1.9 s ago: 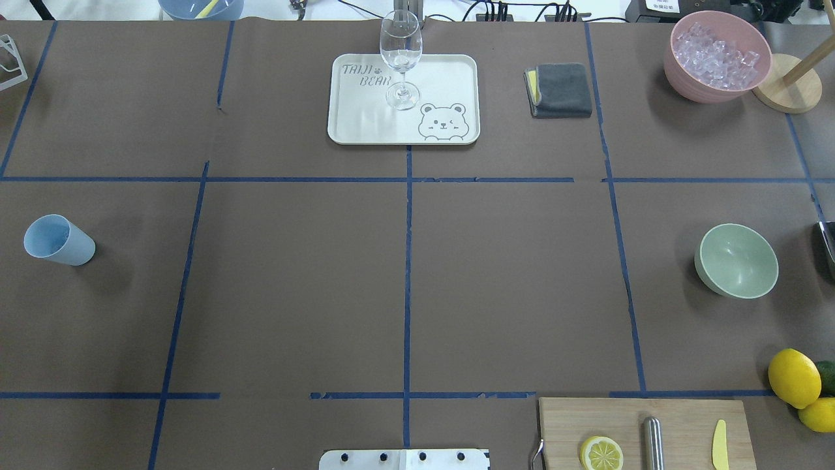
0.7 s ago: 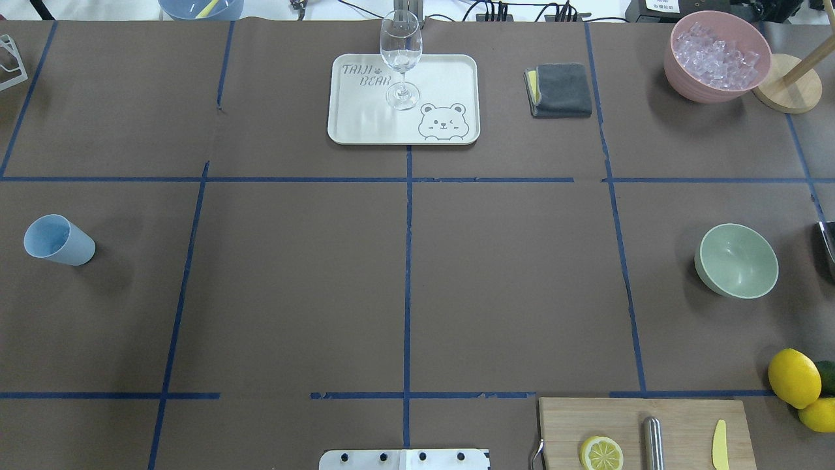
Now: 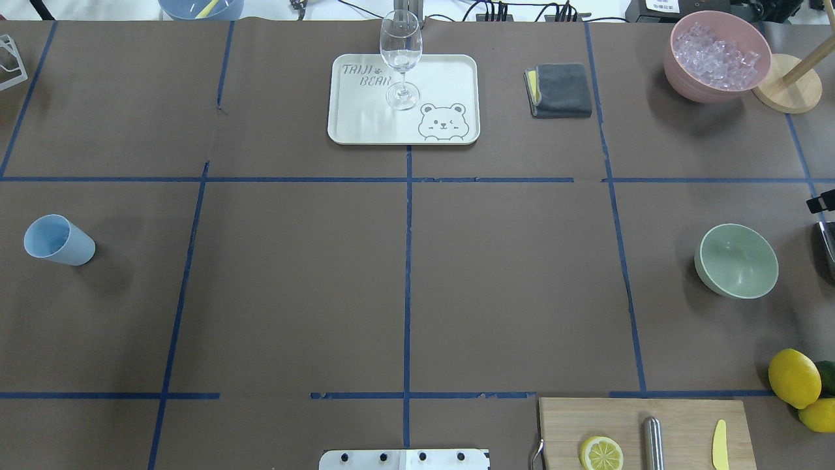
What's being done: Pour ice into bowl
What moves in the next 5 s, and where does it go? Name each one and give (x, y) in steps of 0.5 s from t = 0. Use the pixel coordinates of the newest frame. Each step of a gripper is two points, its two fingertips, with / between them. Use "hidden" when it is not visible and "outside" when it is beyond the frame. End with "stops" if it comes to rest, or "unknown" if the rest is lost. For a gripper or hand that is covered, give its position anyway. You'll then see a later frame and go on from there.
green bowl: (736, 261) (736, 261) (736, 261) (736, 261) (730, 259) (691, 229) (564, 188) (431, 198) (337, 219) (289, 237) (288, 246)
robot's right gripper: (811, 207)/outside (778, 246)/(819, 231) (755, 250)/(793, 238) (741, 254)/(778, 243) (749, 252)/(758, 249) (722, 225)/(724, 225) (599, 190)/(601, 190) (472, 197)/(474, 197) (356, 219)/(358, 219) (322, 245)/(324, 245) (318, 251)/(329, 251)

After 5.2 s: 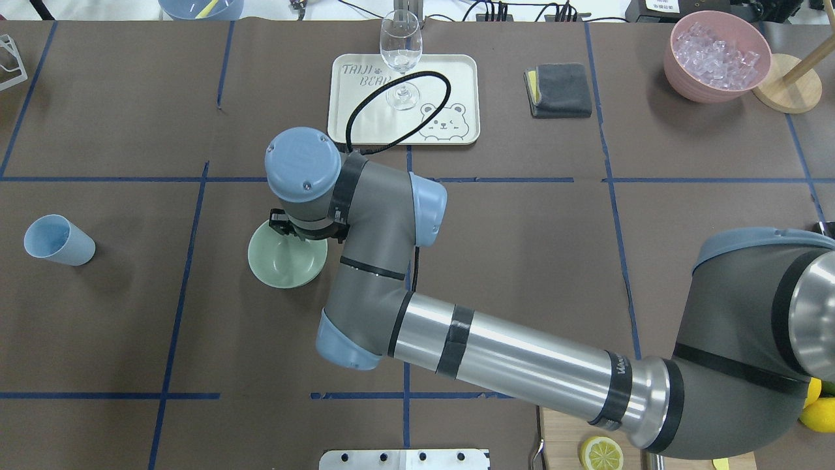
robot's left gripper: outside outside outside outside outside outside outside outside/(8, 231) outside/(28, 255) outside/(41, 257) (18, 252)/(67, 255)
robot's right gripper: (306, 236)/(338, 238) (364, 154)/(416, 155) (575, 105)/(622, 93) (790, 112)/(834, 92) outside outside outside outside stops

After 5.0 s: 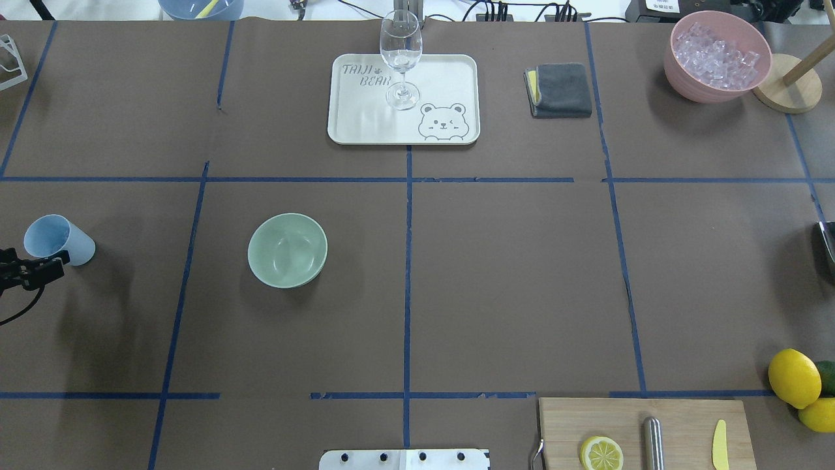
light blue cup: (59, 240) (59, 240) (61, 237) (63, 234) (65, 230) (65, 213) (81, 179) (126, 162) (171, 156) (205, 169) (236, 190)
small batch of ice cubes: hidden hidden hidden hidden hidden hidden (87, 183) (129, 166) (171, 158) (204, 171) (233, 192)
robot's left gripper: (17, 252)/(65, 255) (34, 246)/(82, 249) (48, 241)/(92, 244) (58, 238)/(101, 241) (61, 237)/(101, 240) (65, 222)/(99, 228) (76, 178)/(110, 195) (131, 137)/(163, 162) (156, 130)/(188, 157) (202, 156)/(228, 184) (224, 170)/(242, 198)

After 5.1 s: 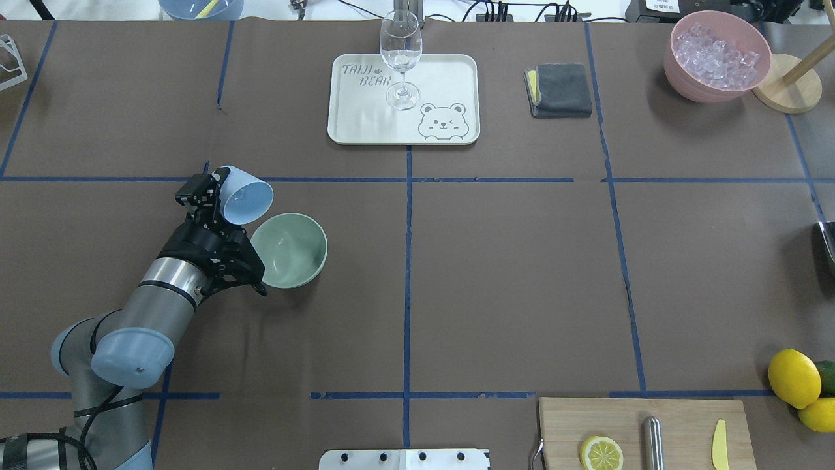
small batch of ice cubes: (239, 196) (256, 211) (272, 227) (286, 247) (293, 255) stops
robot's left gripper: (225, 169)/(241, 197) (229, 164)/(234, 190) (236, 165)/(232, 188) (240, 168)/(234, 190) (239, 167)/(232, 188) (241, 166)/(228, 184) (240, 163)/(228, 182) (235, 158)/(239, 181) (234, 164)/(262, 191) (238, 171)/(277, 189) (231, 178)/(269, 192)

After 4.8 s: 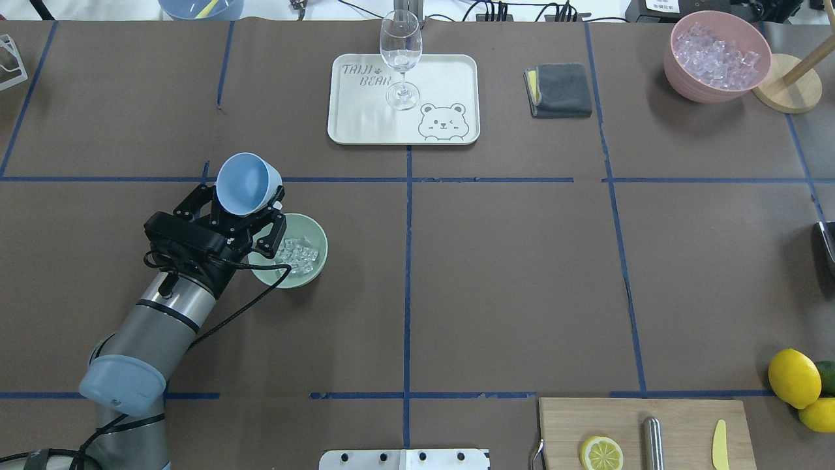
light blue cup: (249, 184) (198, 199) (107, 198) (55, 215) (54, 219) (56, 222) stops
robot's left gripper: (239, 172)/(278, 187) (196, 193)/(232, 207) (105, 200)/(139, 207) (56, 218)/(89, 221) (53, 223)/(85, 227) (51, 225)/(88, 228) (44, 225)/(89, 230) (22, 214)/(69, 222) outside/(36, 186) outside outside

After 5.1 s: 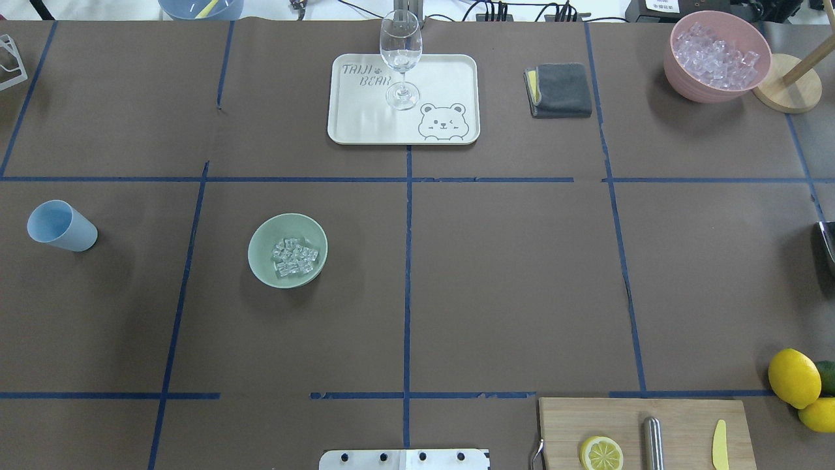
green bowl: (287, 251) (287, 251) (287, 251) (287, 251) (287, 251) (287, 251) (287, 251) (287, 251) (285, 252) (394, 213) (504, 174)
small batch of ice cubes: (295, 256) (295, 256) (295, 256) (295, 256) (295, 256) (295, 256) (295, 256) (294, 256) (292, 260) (394, 222) (497, 185)
robot's right gripper: outside outside (815, 166)/outside (571, 191)/(617, 184) (366, 217)/(420, 214) (298, 236)/(351, 236) (302, 253)/(352, 251) (317, 254)/(336, 253) (322, 249)/(324, 249) (342, 201)/(344, 201) (501, 154)/(503, 154)

